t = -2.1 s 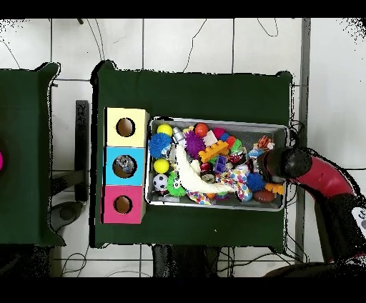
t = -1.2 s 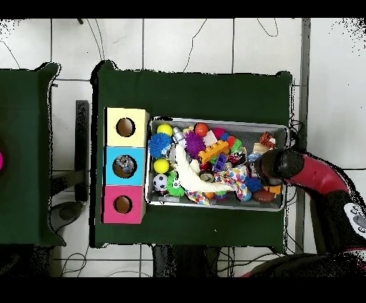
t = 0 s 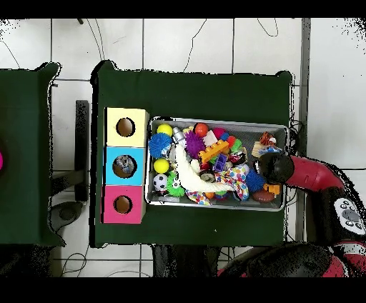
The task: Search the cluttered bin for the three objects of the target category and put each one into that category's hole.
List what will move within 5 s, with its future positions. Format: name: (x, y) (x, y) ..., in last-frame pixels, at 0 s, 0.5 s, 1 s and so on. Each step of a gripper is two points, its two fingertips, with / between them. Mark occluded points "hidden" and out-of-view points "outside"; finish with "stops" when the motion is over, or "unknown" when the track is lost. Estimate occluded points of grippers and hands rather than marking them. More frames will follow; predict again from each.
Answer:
blue toy in clear wrapper: (268, 153) (268, 152) (269, 151) (269, 150) (269, 150) (269, 150) (270, 149) (269, 144) stops
wooden block: (260, 149) (260, 149) (260, 149) (260, 149) (260, 149) (260, 149) (260, 148) (261, 143) stops
gripper: (266, 163)/(266, 163) (266, 163)/(266, 163) (267, 163)/(267, 163) (265, 163)/(273, 160) (264, 163)/(273, 161) (263, 164)/(272, 163) (262, 162)/(272, 162) (263, 151)/(274, 152) (265, 148)/(275, 149) (264, 146)/(275, 147) (266, 140)/(277, 140)

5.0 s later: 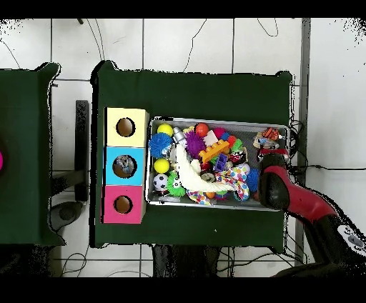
orange striped tiger toy: (271, 136) (269, 135) (269, 135) (269, 134) (270, 133) (271, 131) (270, 128) (265, 119) (257, 105) (253, 87) (253, 87)
blue toy in clear wrapper: (267, 143) (265, 143) (265, 143) (266, 143) (270, 142) (272, 141) (268, 140) (250, 139) (225, 138) (224, 137) (222, 137)
gripper: (266, 140)/(277, 140) (265, 140)/(276, 139) (265, 139)/(276, 138) (266, 137)/(276, 136) (268, 134)/(279, 134) (268, 132)/(279, 132) (270, 130)/(281, 130) (260, 130)/(271, 130) (246, 132)/(257, 132) (242, 138)/(253, 138) (233, 152)/(243, 151)

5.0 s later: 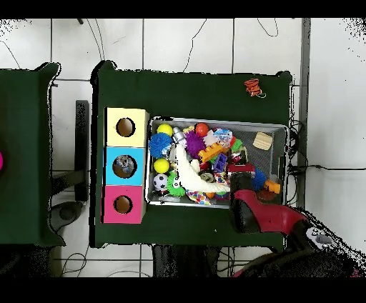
blue toy in clear wrapper: (222, 137) (222, 137) (222, 137) (222, 137) (223, 137) (223, 136) (224, 135) (224, 134) (225, 134) (230, 133) (246, 132)
gripper: (233, 152)/(243, 151) (234, 151)/(244, 150) (231, 151)/(242, 149) (230, 152)/(240, 149) (228, 149)/(238, 145) (223, 145)/(234, 142) (223, 142)/(233, 139) (224, 142)/(234, 139) (225, 141)/(236, 138) (230, 138)/(240, 134) (232, 137)/(243, 134)

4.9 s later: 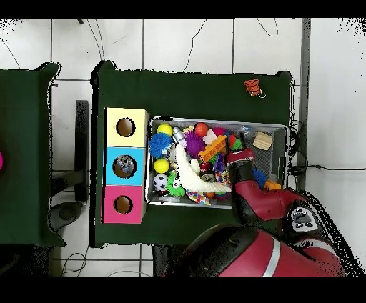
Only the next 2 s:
gripper: (232, 137)/(243, 134) (237, 137)/(247, 134) (243, 141)/(253, 137) (246, 140)/(256, 136) (247, 145)/(256, 141)

